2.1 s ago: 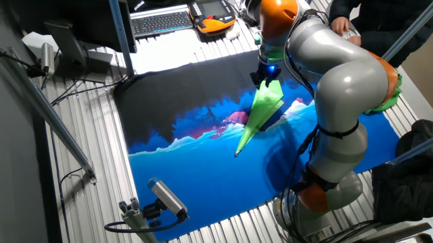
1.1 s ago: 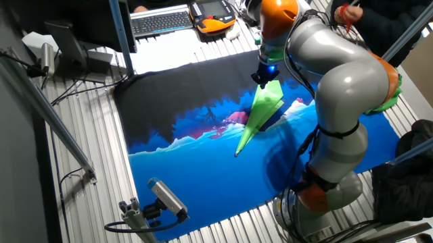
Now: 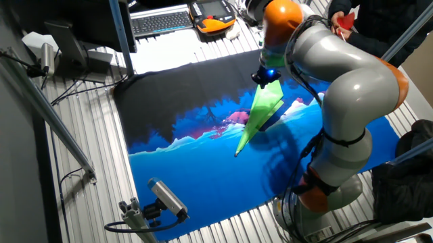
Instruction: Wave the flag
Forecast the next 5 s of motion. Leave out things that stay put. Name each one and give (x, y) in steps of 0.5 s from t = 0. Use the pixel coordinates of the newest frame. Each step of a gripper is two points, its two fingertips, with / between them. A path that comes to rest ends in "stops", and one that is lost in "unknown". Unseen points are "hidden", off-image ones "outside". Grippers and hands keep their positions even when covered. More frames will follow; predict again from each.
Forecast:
green flag on white stick: (262, 110) (262, 110) (262, 110) (262, 110) (262, 110) (262, 110) (259, 110) (252, 110) stops
gripper: (261, 87)/(261, 87) (262, 87)/(262, 87) (262, 87)/(262, 87) (262, 85)/(262, 85) (263, 82)/(265, 82) (266, 80)/(268, 81) (263, 84)/(263, 84) (262, 84)/(262, 84) (262, 84)/(262, 84) (255, 81)/(255, 81) (256, 81)/(256, 81)

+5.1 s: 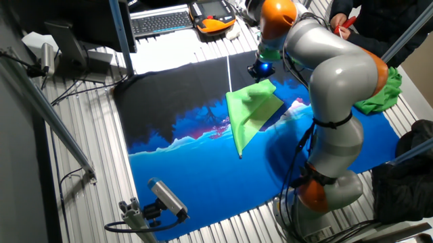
gripper: (256, 81)/(256, 81) (256, 81)/(256, 81) (256, 81)/(256, 81) (256, 81)/(256, 81) (245, 77)/(247, 77) (238, 73)/(240, 73) (232, 74)/(238, 74) (229, 80)/(234, 80) (227, 83)/(232, 83) (229, 86)/(233, 86) (230, 86)/(231, 86)

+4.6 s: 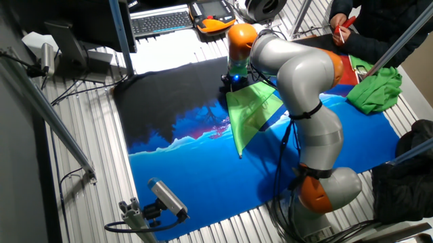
green flag on white stick: (251, 111) (253, 110) (255, 110) (256, 110) (259, 111) (256, 114) (248, 114) (241, 114) (236, 114) (238, 114) (240, 115)
gripper: (229, 86)/(233, 86) (230, 86)/(231, 86) (231, 83)/(232, 83) (236, 82)/(237, 82) (241, 79)/(242, 79) (246, 77)/(247, 77) (247, 76)/(248, 77) (245, 75)/(246, 76) (243, 75)/(244, 75) (245, 74)/(246, 75) (246, 74)/(247, 74)

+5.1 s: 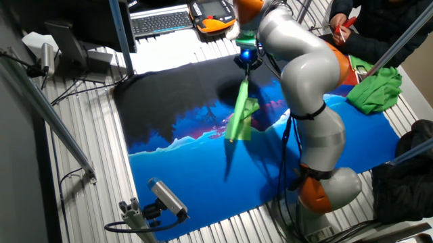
green flag on white stick: (241, 115) (245, 116) (249, 117) (254, 117) (260, 116) (264, 115) (262, 117) (258, 118) (255, 119) (252, 119) (249, 119)

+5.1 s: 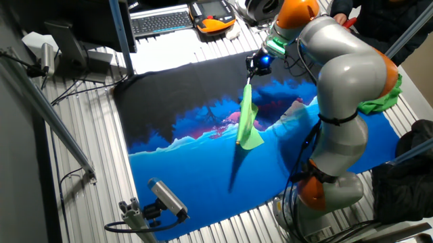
green flag on white stick: (248, 119) (242, 121) (240, 123) (242, 123) (243, 125) (243, 124) (246, 124) stops

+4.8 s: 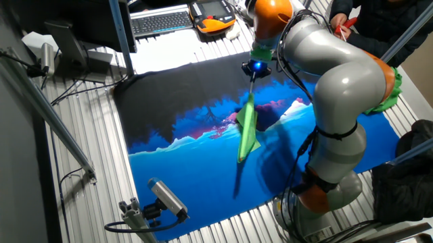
green flag on white stick: (248, 127) (249, 122) (260, 123) (269, 124) (268, 125) (262, 123) (252, 122) (242, 121) (233, 118) (232, 118) (236, 127)
gripper: (251, 80)/(253, 80) (257, 74)/(259, 74) (266, 65)/(267, 65) (262, 64)/(264, 64) (265, 64)/(266, 64) stops

